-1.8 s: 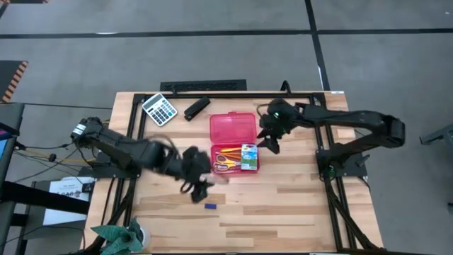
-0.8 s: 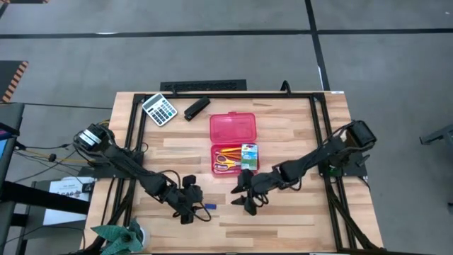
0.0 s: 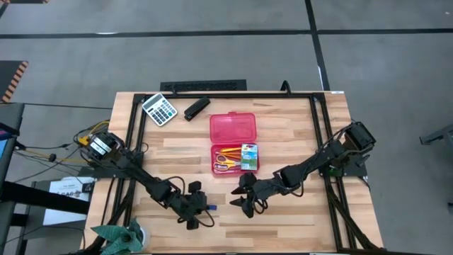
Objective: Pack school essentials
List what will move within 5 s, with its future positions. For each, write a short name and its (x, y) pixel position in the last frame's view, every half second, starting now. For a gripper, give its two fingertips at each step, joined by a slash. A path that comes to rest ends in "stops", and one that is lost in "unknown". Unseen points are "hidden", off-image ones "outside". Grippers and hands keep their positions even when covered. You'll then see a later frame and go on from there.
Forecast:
small blue eraser: (211, 207) (209, 209) (208, 210) (208, 209) (211, 207) (227, 180) (231, 164) stops
robot's left gripper: (208, 209)/(208, 209) (204, 211)/(204, 211) (204, 211)/(204, 211) (204, 210)/(204, 210) (205, 209)/(205, 209) (205, 210)/(205, 210) (206, 206)/(206, 206) (208, 203)/(208, 203) (208, 200)/(208, 200) (199, 160)/(199, 160) (175, 125)/(175, 125)
robot's right gripper: (229, 204)/(231, 194) (230, 210)/(232, 200) (217, 218)/(218, 206) (210, 219)/(212, 207) (213, 210)/(213, 210) (223, 183)/(223, 182) (231, 161)/(231, 161) (228, 166)/(229, 165) (231, 164)/(232, 162) (241, 133)/(243, 128) (271, 113)/(272, 107)

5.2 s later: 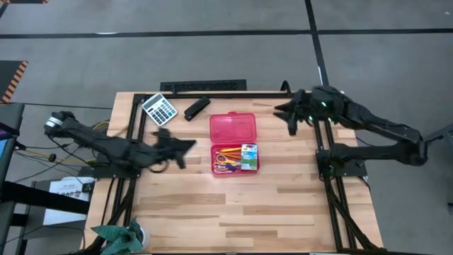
small blue eraser: (231, 167) (231, 167) (231, 167) (231, 168) (229, 171) (229, 171) (229, 171) (229, 171) (229, 171) (229, 173) (228, 180)
pink plastic pencil box: (234, 144) (234, 144) (234, 144) (234, 144) (234, 147) (233, 147) (233, 147) (233, 147) (233, 147) (233, 149) (231, 155)
green and blue crayon box: (249, 157) (249, 157) (249, 157) (248, 157) (248, 161) (248, 161) (248, 161) (247, 161) (247, 161) (247, 163) (246, 171)
robot's left gripper: (196, 141)/(196, 141) (223, 171)/(223, 171) (222, 170)/(222, 170) (220, 168)/(220, 168) (219, 166)/(219, 166) (219, 165)/(219, 165) (216, 165)/(216, 165) stops
robot's right gripper: (272, 113)/(274, 107) (269, 106)/(274, 101) (256, 109)/(260, 106) (244, 112)/(247, 108) (244, 115)/(245, 110) (244, 109)/(246, 103) (244, 116)/(246, 111) (241, 114)/(242, 108) (240, 111)/(241, 106) (241, 118)/(241, 113) (237, 124)/(237, 118)

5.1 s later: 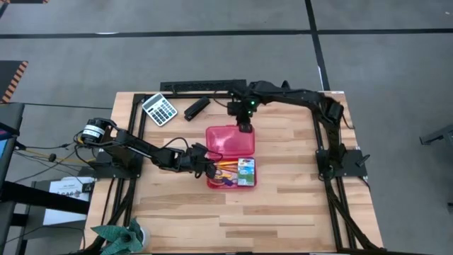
pink plastic pencil box: (231, 157) (229, 167) (228, 171) (227, 177) (227, 178) stops
green and blue crayon box: (246, 172) (241, 183) (241, 183) (241, 183) hidden hidden hidden hidden hidden hidden hidden
robot's left gripper: (214, 161)/(214, 161) (214, 160)/(214, 160) (213, 169)/(213, 169) (197, 165)/(197, 165) (197, 171)/(197, 171) (201, 179)/(201, 179) (207, 187)/(207, 187) (155, 147)/(155, 147) (153, 160)/(153, 160) (157, 160)/(157, 160) (164, 164)/(164, 164)
robot's right gripper: (237, 126)/(236, 121) (237, 143)/(236, 138) (237, 150)/(236, 145) (232, 166)/(230, 160) (229, 182)/(228, 176) (232, 183)/(232, 177) (230, 183)/(230, 176) (278, 147)/(276, 139) (285, 149)/(284, 142) (293, 142)/(293, 136) (283, 148)/(282, 143)

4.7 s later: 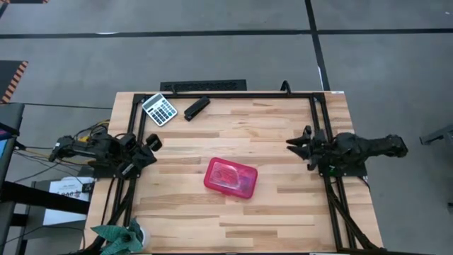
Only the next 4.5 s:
robot's left gripper: (157, 161)/(157, 161) (168, 163)/(168, 163) (174, 162)/(174, 162) stops

